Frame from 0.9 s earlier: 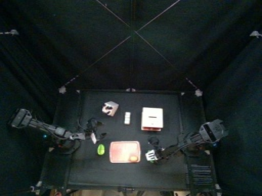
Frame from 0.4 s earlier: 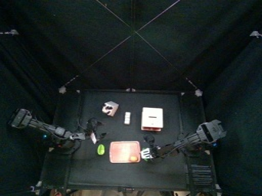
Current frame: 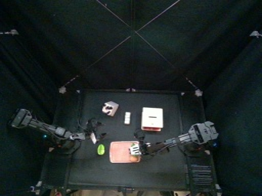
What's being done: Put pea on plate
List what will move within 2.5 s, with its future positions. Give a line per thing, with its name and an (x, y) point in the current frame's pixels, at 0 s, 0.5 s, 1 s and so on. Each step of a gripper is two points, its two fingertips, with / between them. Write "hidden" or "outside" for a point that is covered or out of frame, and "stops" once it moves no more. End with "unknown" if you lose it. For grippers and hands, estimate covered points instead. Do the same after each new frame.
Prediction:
green pea pod: (134, 150) (129, 152) (127, 151) stops
right gripper: (131, 151)/(137, 149) (125, 152)/(131, 151) (124, 151)/(129, 150) (123, 152)/(130, 150) stops

